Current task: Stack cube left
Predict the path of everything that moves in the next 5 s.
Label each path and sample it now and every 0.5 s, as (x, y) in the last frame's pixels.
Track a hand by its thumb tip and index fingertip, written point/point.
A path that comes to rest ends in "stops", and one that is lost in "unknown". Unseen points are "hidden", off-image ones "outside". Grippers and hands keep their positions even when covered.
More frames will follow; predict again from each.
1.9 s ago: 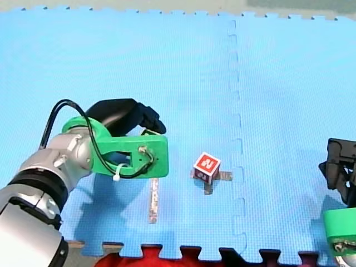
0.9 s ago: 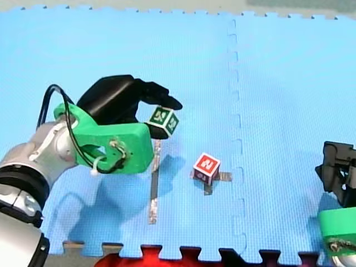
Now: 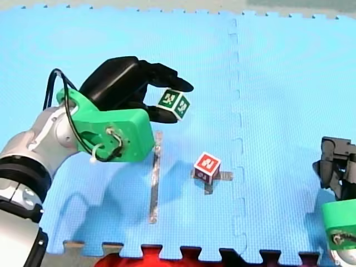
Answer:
green cube: (174, 105) (188, 131) (190, 145) (192, 149) (197, 148) (201, 147) (204, 147) (206, 150) (207, 154) stops
left robot hand: (177, 120)/(192, 88) (190, 146)/(209, 118) (192, 159)/(211, 133) (194, 164)/(214, 139) (198, 163)/(220, 138) (202, 160)/(224, 136) (205, 160)/(226, 137) (208, 164)/(229, 141) (209, 167)/(229, 144) stops
right robot hand: (313, 165)/(324, 187) (313, 164)/(325, 186) (313, 164)/(325, 186) (313, 163)/(325, 185) (314, 161)/(325, 184) (314, 160)/(325, 183) stops

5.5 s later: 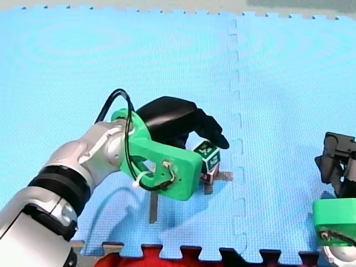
left robot hand: (207, 170)/(228, 147) (205, 173)/(227, 148) (208, 177)/(231, 142) (210, 178)/(238, 123) (176, 162)/(200, 99) (133, 145)/(147, 80) (118, 146)/(131, 85) (129, 155)/(160, 96) (143, 153)/(168, 91) (149, 157)/(166, 89) (150, 158)/(159, 90)
right robot hand: (315, 160)/(325, 182) (315, 160)/(325, 182) (313, 159)/(324, 182) (312, 159)/(323, 182) (313, 159)/(323, 182) (315, 161)/(326, 184) (319, 167)/(330, 189) (325, 167)/(336, 190) (334, 169)/(346, 191) (341, 172)/(352, 192) (349, 175)/(355, 192)

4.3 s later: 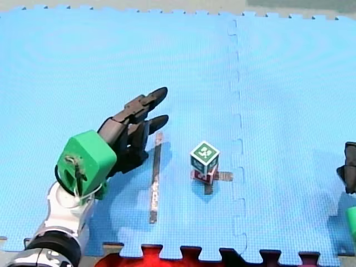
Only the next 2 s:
left robot hand: (147, 156)/(167, 88) (152, 158)/(166, 90) (141, 154)/(143, 87) (133, 154)/(132, 87) (127, 154)/(130, 84)
right robot hand: (337, 170)/(349, 192) (346, 174)/(354, 192) (350, 176)/(355, 192) (350, 177)/(355, 193) (342, 176)/(354, 198)

